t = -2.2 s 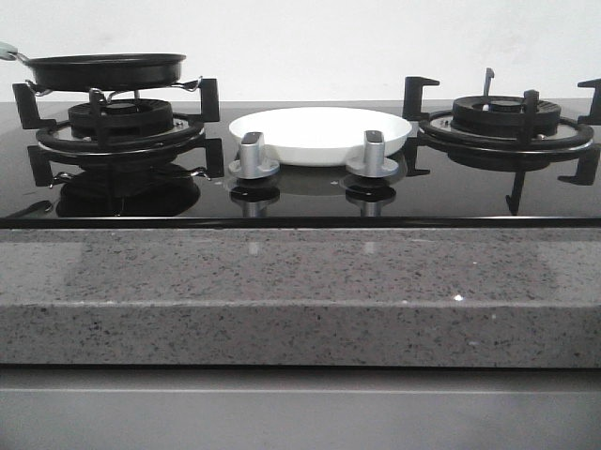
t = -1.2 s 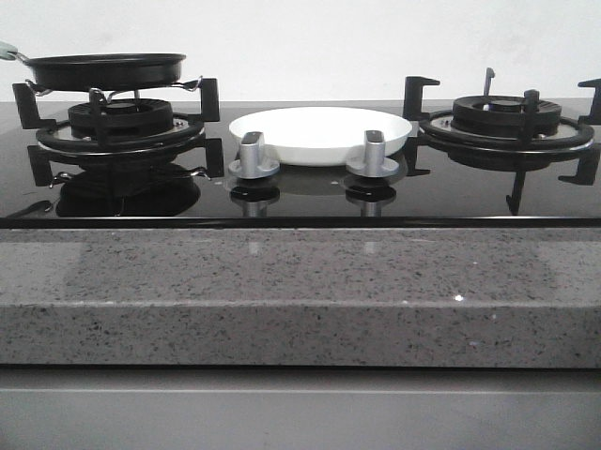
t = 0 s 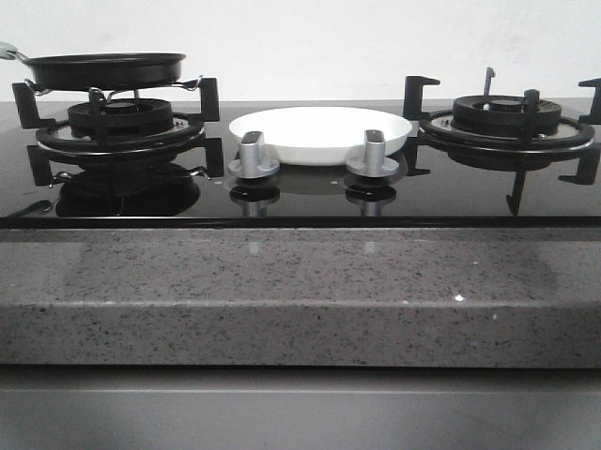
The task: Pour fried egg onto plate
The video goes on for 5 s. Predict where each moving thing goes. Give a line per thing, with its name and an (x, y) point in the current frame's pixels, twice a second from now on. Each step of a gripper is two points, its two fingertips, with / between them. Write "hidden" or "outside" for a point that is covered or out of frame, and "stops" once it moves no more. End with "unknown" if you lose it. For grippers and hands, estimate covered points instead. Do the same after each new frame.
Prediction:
white plate: (320, 136) (320, 136) (320, 136) (320, 136) (320, 136) (320, 136) (319, 137) (311, 97) (300, 48) (301, 45) (319, 112)
right gripper: outside outside outside (401, 89)/(452, 93) (390, 116)/(426, 115) (383, 132)/(408, 129) (391, 135)/(404, 138) (390, 92)/(400, 96) (388, 39)/(396, 42) (394, 32)/(403, 34) (415, 95)/(424, 95)

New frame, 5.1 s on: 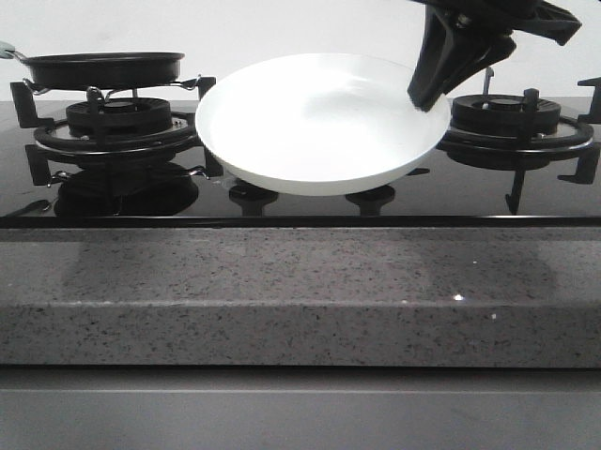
black frying pan: (98, 70) (98, 70) (98, 70) (98, 70) (98, 70) (97, 66) (95, 47) (149, 22) (209, 0) (231, 0) (253, 0)
left gripper: outside outside outside outside outside (23, 36)/(12, 60) (13, 10)/(8, 22) outside outside outside outside

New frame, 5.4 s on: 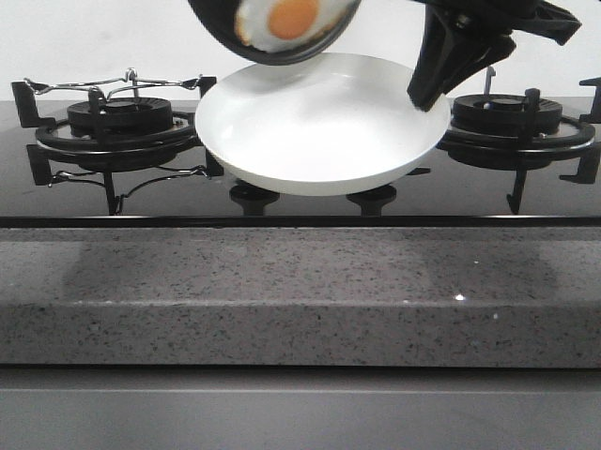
black frying pan: (270, 0) (276, 0) (210, 13) (143, 27) (89, 41) (93, 60) (96, 70) stops
fried egg: (292, 11) (336, 129) stops

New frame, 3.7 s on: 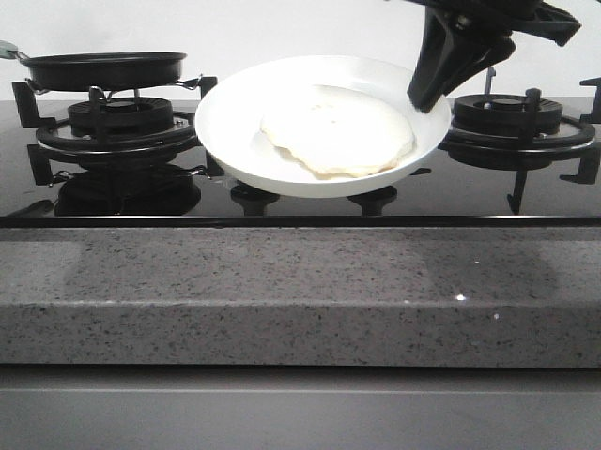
white plate: (322, 127) (322, 127) (322, 127) (321, 125) (319, 120) (317, 115) (312, 126) (308, 134) stops
fried egg: (337, 130) (337, 130) (337, 130) (335, 129) (329, 125) (322, 121) (315, 125) (311, 129) stops
right gripper: (419, 109)/(428, 108) (419, 109)/(428, 108) (419, 109)/(428, 108) (415, 110)/(424, 109) (404, 113)/(413, 112) (394, 117)/(401, 115) (392, 86)/(414, 87) (411, 29)/(445, 34) outside outside outside

